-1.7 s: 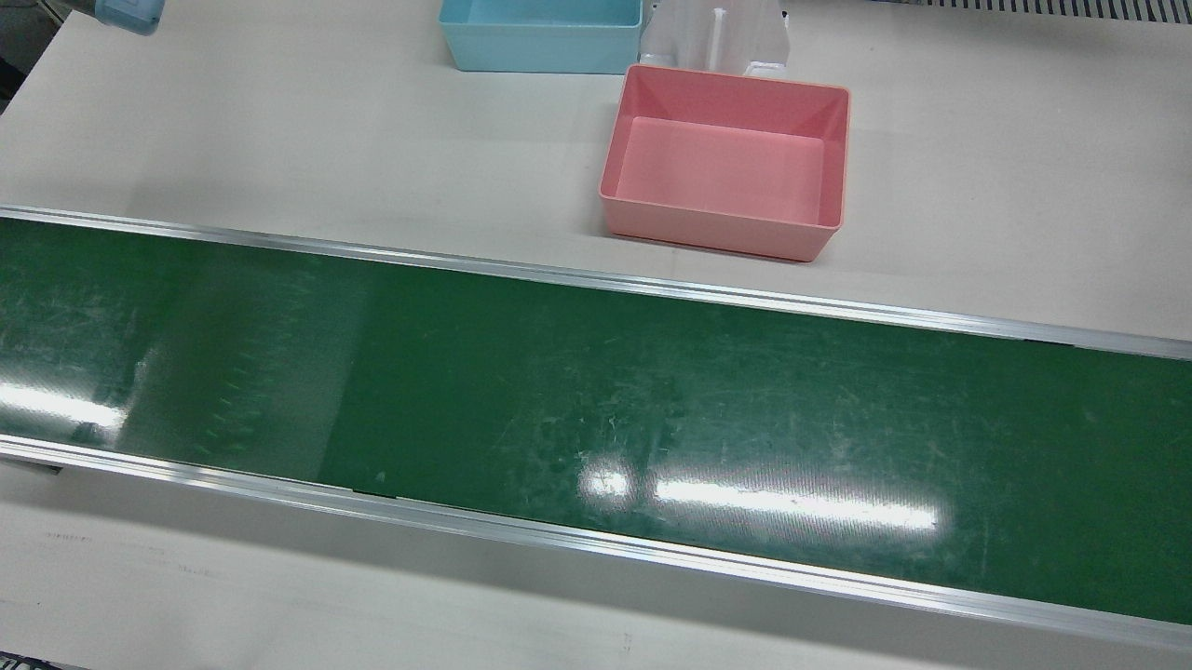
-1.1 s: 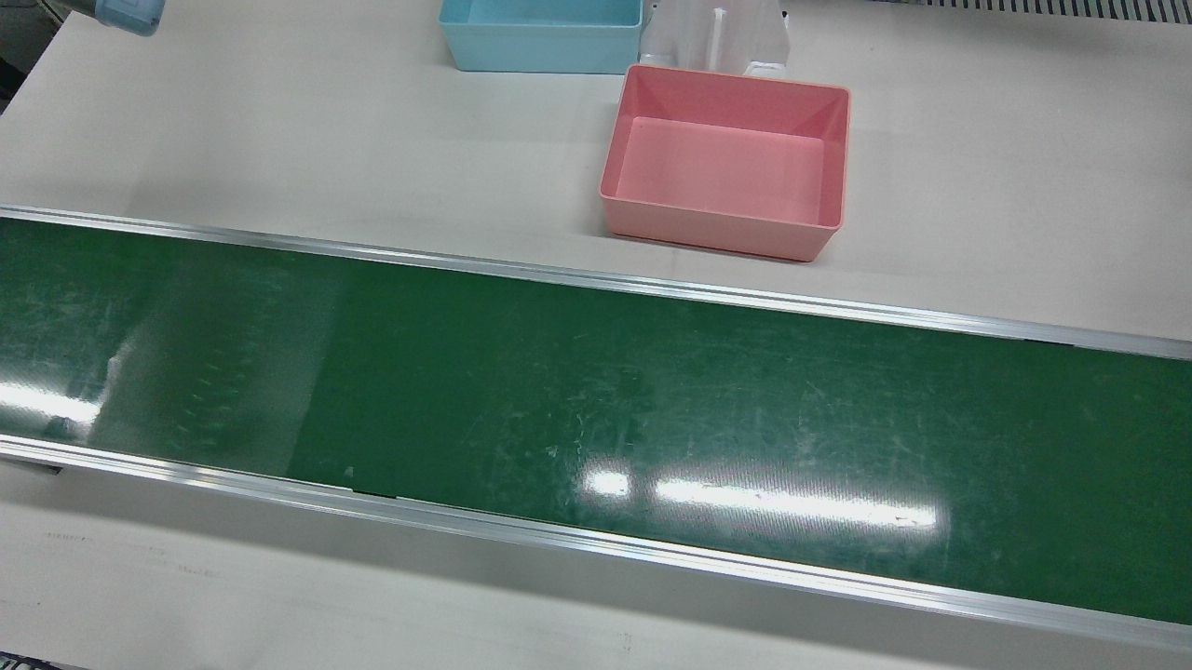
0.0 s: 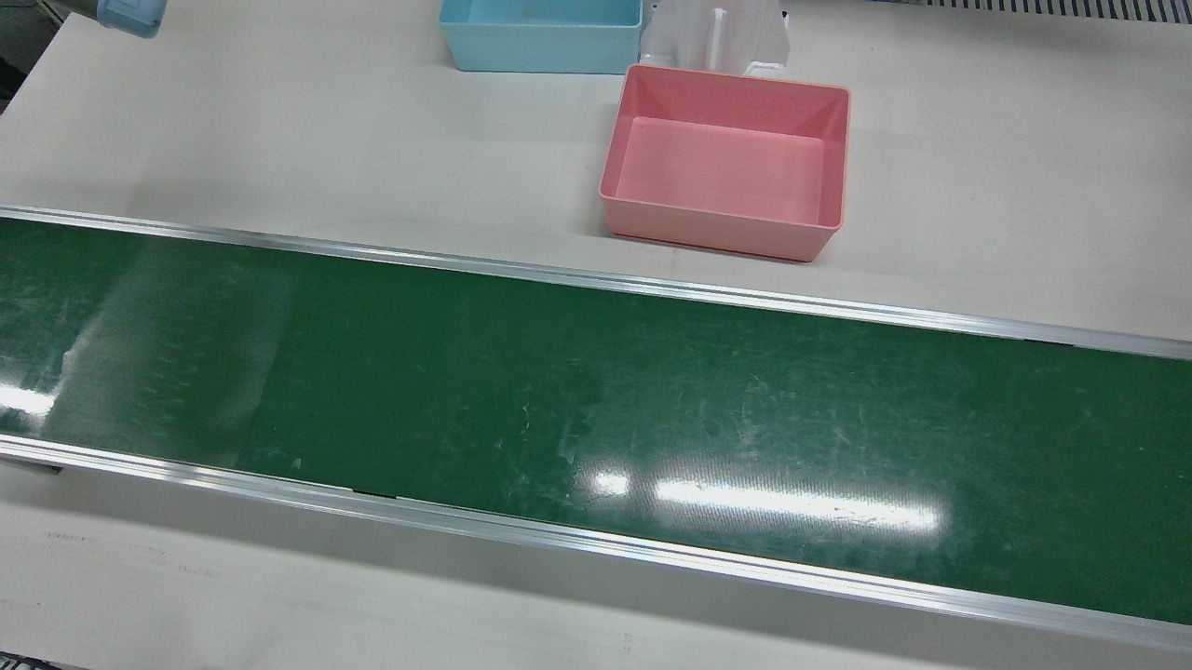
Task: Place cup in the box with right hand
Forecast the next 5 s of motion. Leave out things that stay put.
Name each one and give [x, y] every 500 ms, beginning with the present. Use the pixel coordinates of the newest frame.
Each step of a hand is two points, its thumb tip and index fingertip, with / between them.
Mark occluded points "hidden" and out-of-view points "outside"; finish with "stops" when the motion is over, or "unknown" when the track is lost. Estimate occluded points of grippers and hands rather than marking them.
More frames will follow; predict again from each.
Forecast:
light blue plastic cup: hidden hidden hidden hidden hidden hidden hidden [1183, 472] [1173, 465] [1163, 457] [1149, 451]

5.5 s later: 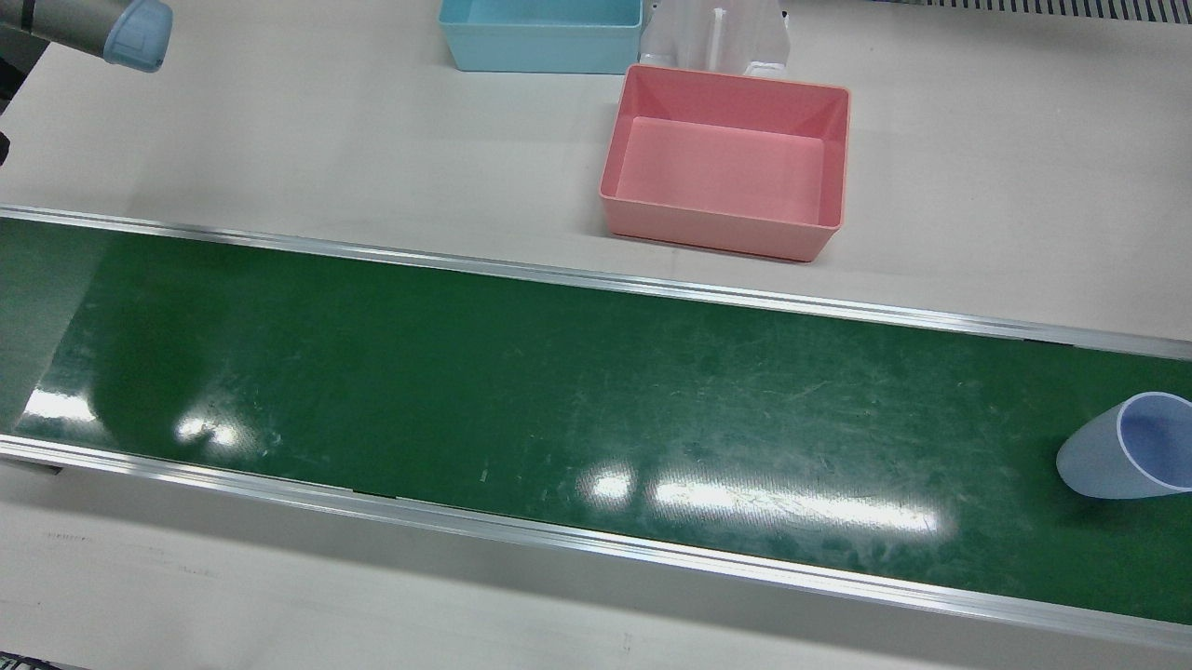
light blue plastic cup: [1132, 447] [1109, 442] [1086, 438] [1057, 434] [1028, 430] [1002, 427] [977, 423] [951, 419] [923, 415] [895, 412] [867, 408]

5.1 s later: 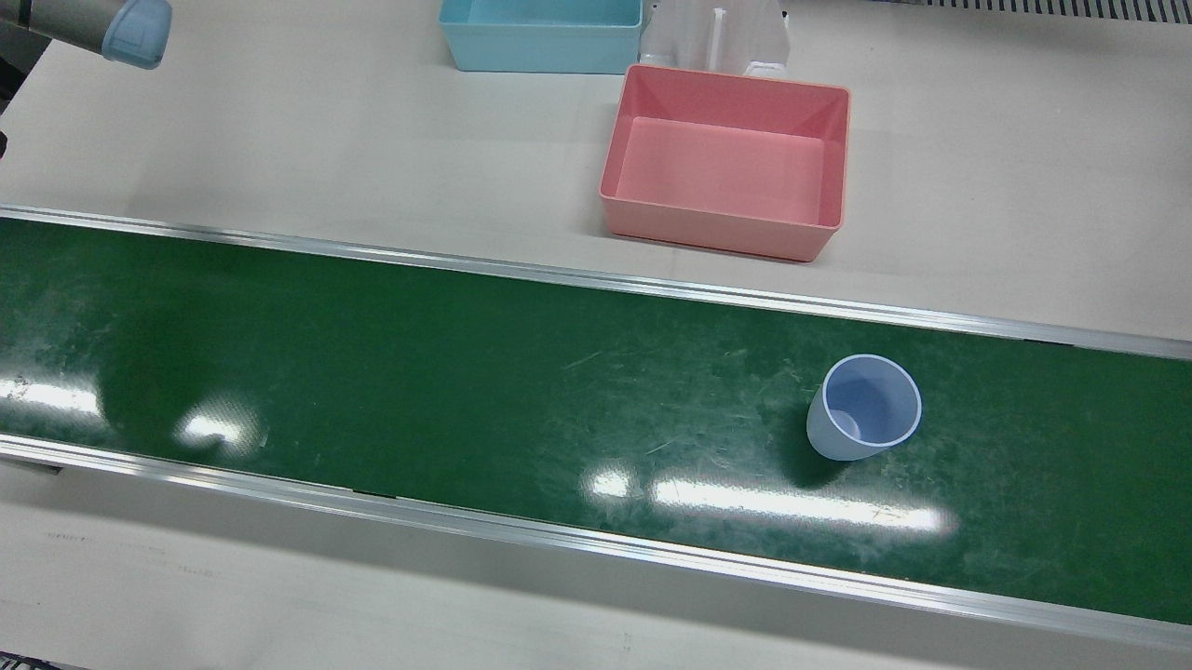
light blue plastic cup: [864, 408] [838, 404] [814, 400] [788, 396] [762, 393] [736, 389] [708, 385] [681, 381] [653, 378] [626, 375] [602, 372]

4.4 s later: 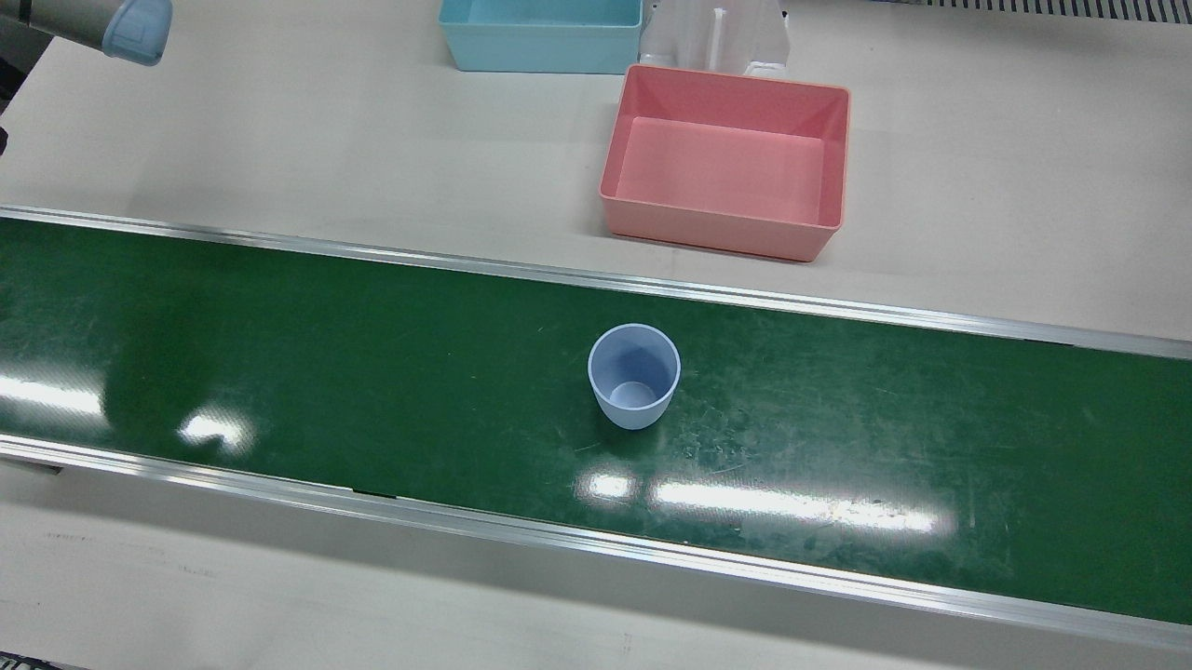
light blue plastic cup: [633, 376] [608, 373] [583, 370] [558, 367] [533, 363] [507, 359] [482, 355] [459, 352] [436, 349] [413, 347] [390, 344]
five-fingered robot hand: outside outside outside outside outside outside [19, 289]/[6, 274] [24, 290]/[10, 277] [29, 291]/[15, 280] [46, 283]/[13, 304] [74, 263]/[7, 350]

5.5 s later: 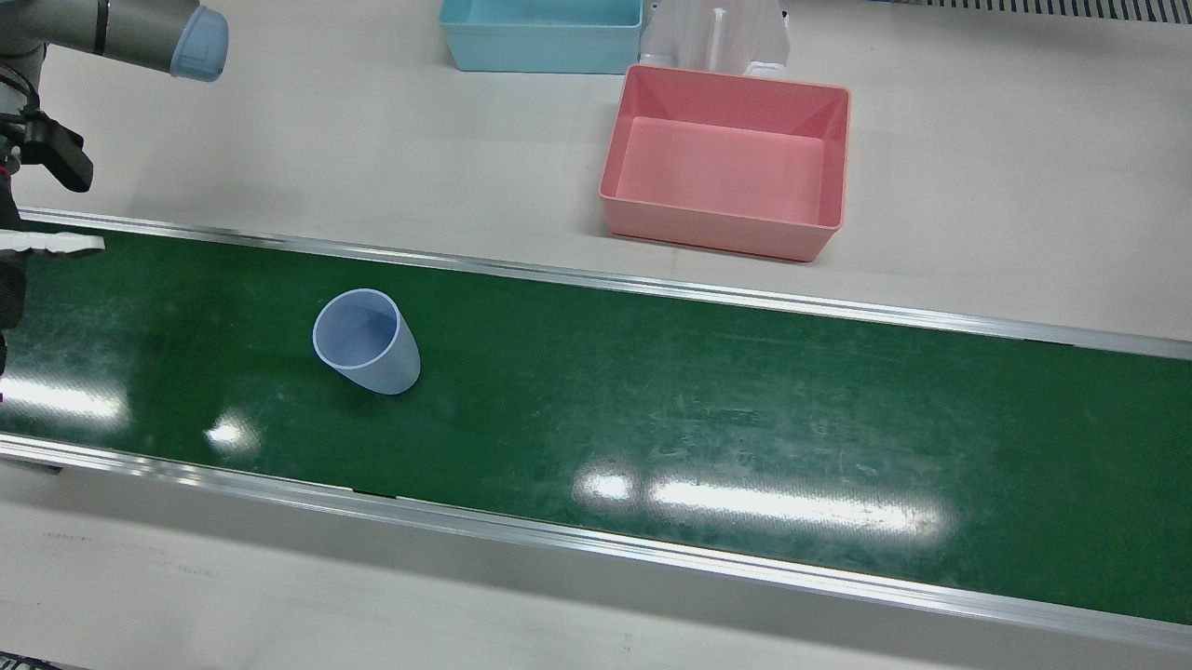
light blue plastic cup: [367, 341] [343, 338] [321, 335] [300, 332] [285, 329] [274, 326] [263, 308] [249, 246] [266, 187] [415, 140] [564, 93]
five-fingered robot hand: [102, 244]/[0, 396] [200, 221]/[95, 408] [256, 235]/[182, 399] [293, 247]/[225, 405] [314, 264]/[256, 404] [323, 283]/[277, 396] [328, 285]/[293, 370] [320, 236]/[294, 290] [337, 185]/[322, 215] [464, 130]/[469, 159] [591, 76]/[617, 103]

